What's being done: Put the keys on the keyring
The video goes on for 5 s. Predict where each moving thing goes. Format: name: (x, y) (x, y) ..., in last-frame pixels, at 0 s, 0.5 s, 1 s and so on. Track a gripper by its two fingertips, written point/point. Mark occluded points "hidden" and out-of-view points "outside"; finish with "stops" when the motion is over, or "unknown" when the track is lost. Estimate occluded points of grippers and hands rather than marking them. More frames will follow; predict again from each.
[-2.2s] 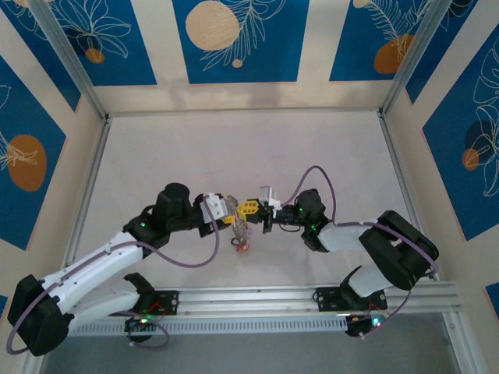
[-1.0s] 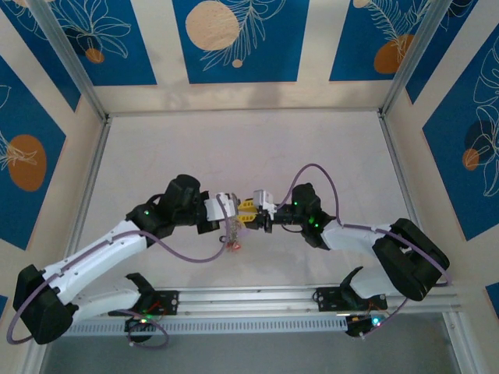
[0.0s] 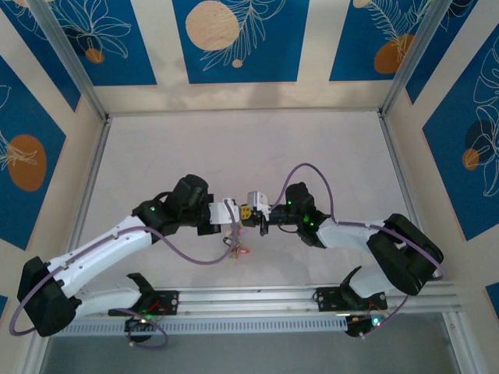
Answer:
robot's left gripper: (230, 216)/(230, 216) (234, 214)/(234, 216) (236, 212)/(237, 217) (228, 204)/(231, 214) (232, 209)/(234, 218) (233, 212)/(234, 217) (234, 214)/(234, 214) (234, 212)/(234, 212) (227, 206)/(230, 216) (223, 205)/(226, 213) (231, 215)/(233, 220)
robot's right gripper: (233, 215)/(233, 215) (238, 215)/(238, 214) (241, 212)/(241, 211) (240, 213)/(240, 212) (240, 214)/(240, 213) (239, 215)/(239, 214) (238, 211)/(238, 210) (234, 204)/(235, 203) (235, 204)/(235, 203) (235, 211)/(235, 211) (235, 215)/(235, 214)

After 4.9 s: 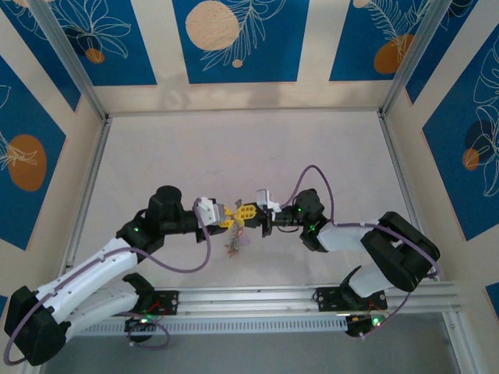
robot's left gripper: (231, 214)/(233, 221) (231, 213)/(232, 220) (233, 217)/(234, 221) (230, 219)/(230, 219) (227, 221)/(227, 221) (228, 220)/(228, 220) (229, 219)/(229, 223) (230, 221)/(231, 227) (229, 224)/(229, 224) stops
robot's right gripper: (235, 214)/(235, 214) (235, 217)/(235, 217) (235, 218)/(235, 217) (236, 224)/(235, 214) (237, 222)/(237, 213) (235, 226)/(235, 217) (232, 222)/(232, 221) (233, 222)/(233, 221) (234, 225)/(234, 220) stops

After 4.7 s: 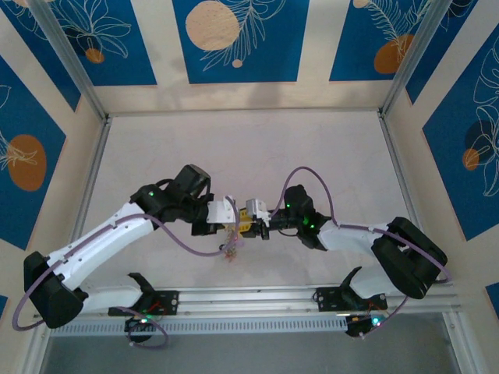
robot's left gripper: (227, 223)/(227, 223) (227, 225)/(227, 225) (228, 228)/(228, 228) (227, 228)/(227, 228) (225, 220)/(225, 228) (225, 220)/(227, 230) (229, 219)/(232, 229) (223, 223)/(228, 237) (225, 218)/(232, 232) (231, 221)/(232, 222) (229, 223)/(229, 223)

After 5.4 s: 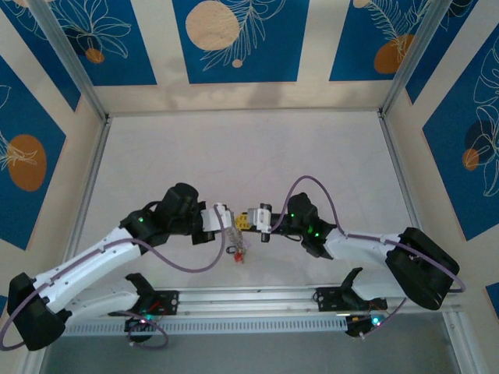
large metal keyring with tagged keys: (235, 234) (235, 231) (236, 206) (249, 193) (264, 193) (272, 194) (267, 193) (263, 192) stops
robot's left gripper: (226, 223)/(226, 223) (225, 214)/(225, 214) (231, 186)/(231, 186) (241, 167)/(241, 167) (266, 175)/(266, 175) (259, 168)/(259, 168) (252, 169)/(252, 169) (242, 168)/(242, 173) (236, 157)/(239, 176) (201, 158)/(219, 179) (158, 188)/(185, 199)
robot's right gripper: (235, 221)/(235, 220) (244, 226)/(245, 218) (264, 212)/(272, 197) (280, 206)/(300, 184) (294, 198)/(318, 181) (294, 198)/(318, 181) (294, 199)/(318, 182) (293, 201)/(317, 183) (292, 202)/(316, 184) (296, 201)/(320, 186) (307, 194)/(333, 186)

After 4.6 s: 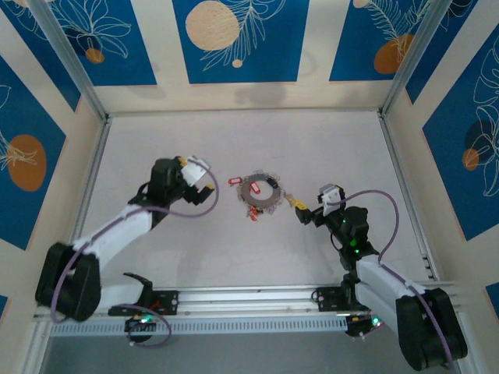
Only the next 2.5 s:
robot's left gripper: (189, 164)/(210, 184) (155, 190)/(182, 199) (153, 182)/(180, 187) (152, 177)/(179, 180) stops
robot's right gripper: (299, 199)/(324, 186) (310, 189)/(336, 182) (312, 172)/(338, 168) (312, 175)/(337, 172) stops

